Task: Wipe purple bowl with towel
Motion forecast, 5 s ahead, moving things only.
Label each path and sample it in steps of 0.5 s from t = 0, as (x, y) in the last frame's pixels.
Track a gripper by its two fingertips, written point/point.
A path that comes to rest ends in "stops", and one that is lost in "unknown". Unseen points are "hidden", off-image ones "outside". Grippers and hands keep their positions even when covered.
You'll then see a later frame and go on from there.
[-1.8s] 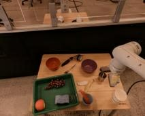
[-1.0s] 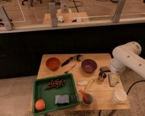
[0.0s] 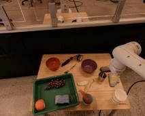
robot's right gripper: (112, 84)/(108, 67) (112, 84)/(108, 67) (112, 82)/(110, 67) (114, 81)/(113, 66) (115, 82)/(115, 68) (114, 85)/(114, 71) (113, 86)/(113, 73) (112, 86)/(112, 74) (112, 87)/(112, 75) (112, 84)/(112, 78) (112, 82)/(112, 80)

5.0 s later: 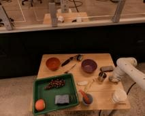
small gray towel: (113, 79) (114, 74) (112, 63) (103, 64) (94, 64) (94, 64) (92, 64) (89, 65) (88, 67) (87, 67) (88, 66)
robot's right gripper: (112, 82)/(112, 80) (113, 77)/(113, 76) (111, 66)/(111, 64) (101, 62)/(101, 60) (94, 67)/(94, 65) (95, 67)/(94, 65) (93, 66)/(92, 65) (90, 68)/(90, 66) (88, 69)/(88, 67) (87, 69)/(87, 67) (88, 68)/(88, 67)

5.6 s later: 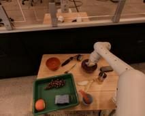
small gray towel: (89, 64) (88, 65) (87, 66) (89, 67) (90, 67) (89, 65) (87, 64) (86, 64) (86, 66) (87, 68) (91, 68)
robot's right gripper: (89, 66)/(88, 65) (86, 66)/(86, 65) (87, 67)/(86, 66) (89, 69)/(88, 67) (91, 69)/(91, 68) (90, 67)/(90, 66) (88, 66)/(87, 64) (86, 66)/(85, 64) (86, 68)/(85, 67) (88, 71)/(87, 69) (91, 71)/(90, 69)

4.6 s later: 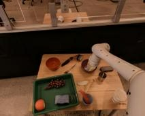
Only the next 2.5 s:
small gray towel: (88, 68) (91, 68) (90, 66) (88, 64) (87, 65) (87, 67)
robot's right gripper: (88, 71)/(88, 69) (91, 70)/(91, 69) (91, 68)/(90, 66) (89, 66)/(88, 65) (87, 66)/(86, 65) (88, 69)/(87, 68)

